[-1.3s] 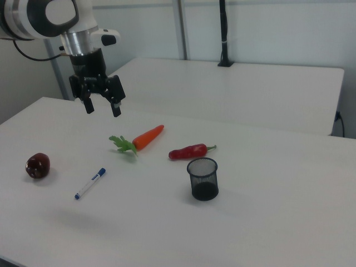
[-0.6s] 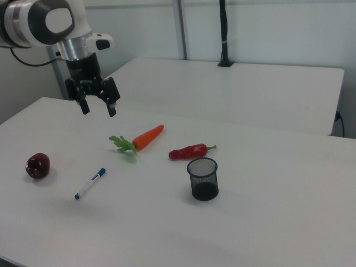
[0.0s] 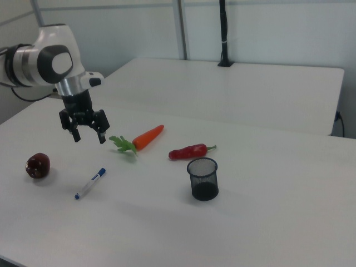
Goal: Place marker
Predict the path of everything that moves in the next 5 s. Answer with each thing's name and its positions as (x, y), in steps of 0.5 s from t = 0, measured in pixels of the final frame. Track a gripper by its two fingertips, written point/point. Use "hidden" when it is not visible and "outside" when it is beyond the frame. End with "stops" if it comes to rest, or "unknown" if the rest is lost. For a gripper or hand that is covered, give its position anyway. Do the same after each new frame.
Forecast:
white marker with blue cap: (90, 184) (90, 184) (90, 183) (89, 183) (91, 179) (103, 158) (115, 138) (151, 136) (193, 138) (212, 143) (207, 150)
gripper: (103, 143)/(80, 142) (103, 165)/(82, 163) (103, 178)/(90, 176) (99, 180)/(94, 179) (98, 177)/(94, 176) (90, 150)/(87, 149) (121, 130)/(118, 129) (179, 124)/(176, 122) (220, 125)/(217, 124) (220, 137)/(216, 135) (216, 143)/(212, 141)

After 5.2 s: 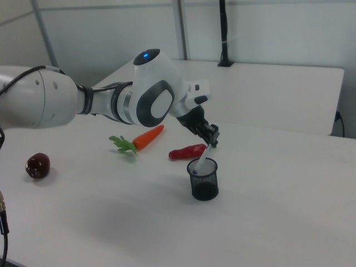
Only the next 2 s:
white marker with blue cap: (205, 153) (205, 161) (204, 169) (204, 173) (204, 173)
gripper: (216, 144)/(211, 142) (220, 143)/(203, 137) (193, 125)/(173, 121) (142, 115)/(120, 114) (114, 114)/(91, 112)

